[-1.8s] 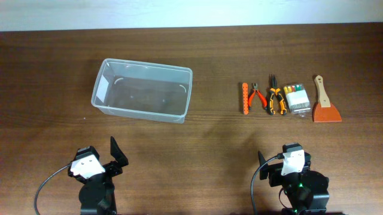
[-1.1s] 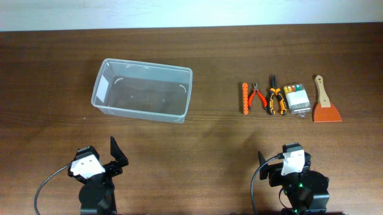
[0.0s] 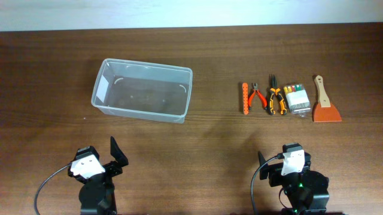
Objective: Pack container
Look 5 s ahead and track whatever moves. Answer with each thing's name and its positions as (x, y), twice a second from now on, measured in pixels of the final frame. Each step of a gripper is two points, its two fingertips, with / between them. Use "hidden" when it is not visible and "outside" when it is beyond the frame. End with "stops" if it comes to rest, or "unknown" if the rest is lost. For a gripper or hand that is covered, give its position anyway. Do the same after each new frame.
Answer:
clear plastic container: (142, 91) (142, 91) (142, 91) (142, 91) (142, 91) (142, 91) (156, 95) (179, 98) (199, 99) (195, 99) (194, 99)
robot's right gripper: (260, 153)/(289, 146) (252, 154)/(279, 143) (238, 162)/(259, 140) (257, 101)/(287, 95) (199, 76)/(223, 75) (181, 92)/(200, 95) (193, 104)/(200, 105) (227, 102)/(231, 102) (237, 102)/(244, 101) (228, 96)/(242, 93) (285, 35)/(318, 40)

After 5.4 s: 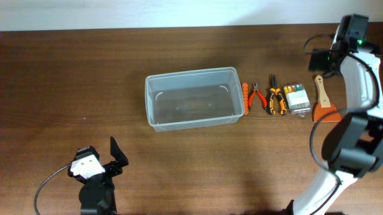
orange scraper with wooden handle: (326, 102) (326, 102) (326, 102) (324, 102) (322, 103) (321, 103) (321, 102) (320, 105) (318, 107) (309, 75) (248, 66)
clear pack of coloured screwdrivers: (297, 99) (297, 99) (297, 99) (297, 99) (297, 99) (297, 99) (297, 99) (297, 99) (297, 99) (296, 91) (295, 87)
robot's right gripper: (315, 67)/(344, 71) (315, 90)/(337, 92) (313, 95)/(327, 96) (313, 98)/(327, 100) (316, 99)/(325, 101) (318, 96)/(327, 98) (317, 94)/(328, 97) (313, 102)/(323, 104) (314, 103)/(321, 105) (317, 65)/(324, 68) (236, 59)/(242, 57)

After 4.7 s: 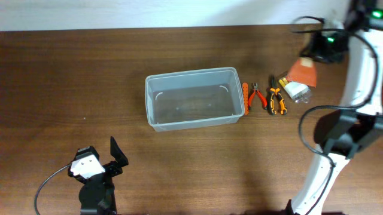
orange scraper with wooden handle: (306, 63) (209, 67) (193, 88) (203, 102) stops
clear pack of coloured screwdrivers: (295, 87) (295, 87) (295, 87) (295, 87) (295, 87) (295, 87) (295, 87) (296, 88) (298, 88) (295, 81) (287, 64)
robot's right gripper: (297, 54)/(304, 56) (201, 68)/(205, 62) (191, 91)/(191, 84) (200, 106)/(204, 85) (208, 62)/(228, 45) (276, 50)/(302, 46) (291, 78)/(313, 73) (287, 93)/(305, 88) (292, 92)/(301, 89) (292, 91)/(302, 89) (295, 72)/(306, 73)

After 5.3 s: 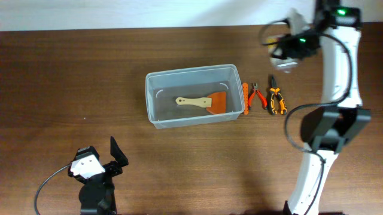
clear pack of coloured screwdrivers: (282, 53) (210, 83) (183, 105) (184, 113) stops
robot's right gripper: (269, 54)/(280, 53) (191, 87)/(197, 77) (184, 118)/(185, 105) (172, 75)/(187, 51) (264, 45)/(292, 45) (271, 88)/(290, 92) (283, 97)/(296, 99) (282, 98)/(297, 100) (278, 99)/(291, 101) (276, 96)/(289, 98) (273, 103)/(278, 104)

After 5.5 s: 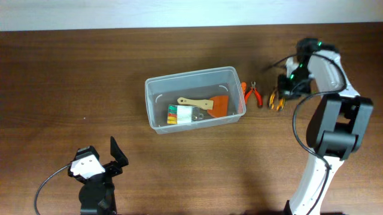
orange and black long-nose pliers: (278, 94) (235, 73) (207, 87) (204, 97) (200, 98) (196, 100) stops
robot's right gripper: (281, 98)/(282, 98) (237, 50)/(238, 50) (212, 93)/(214, 93) (199, 97)/(200, 98) (191, 87)/(198, 95) (183, 66)/(204, 68) (270, 70)/(286, 69) (262, 103)/(273, 103) (256, 103)/(267, 103) (260, 102)/(261, 102) (261, 105)/(262, 105)

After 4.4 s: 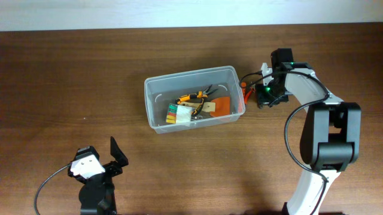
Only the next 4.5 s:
clear plastic container: (194, 99) (194, 99) (194, 99) (194, 99) (194, 99) (194, 99) (188, 101) (180, 103) (172, 105) (172, 105)
orange scraper with wooden handle: (208, 106) (208, 106) (208, 106) (208, 106) (208, 106) (208, 106) (202, 108) (195, 109) (188, 111) (188, 111)
clear pack of coloured screwdrivers: (183, 115) (183, 115) (183, 115) (183, 115) (183, 115) (183, 115) (177, 116) (170, 118) (163, 120) (163, 120)
orange and black long-nose pliers: (196, 100) (196, 100) (196, 100) (196, 100) (196, 100) (196, 100) (190, 101) (183, 103) (176, 105) (176, 105)
small red cutting pliers: (253, 95) (253, 95) (257, 85) (257, 75) (241, 90) (226, 105) (217, 108) (209, 108) (201, 109) (201, 109)
robot's right gripper: (260, 102)/(262, 102) (258, 105)/(265, 105) (263, 107)/(263, 107) (267, 52)/(268, 52) (219, 98)/(219, 97) (220, 109)/(228, 88) (230, 49)/(260, 41) (237, 84)/(262, 91) (231, 85)/(256, 92) (238, 96)/(257, 102)

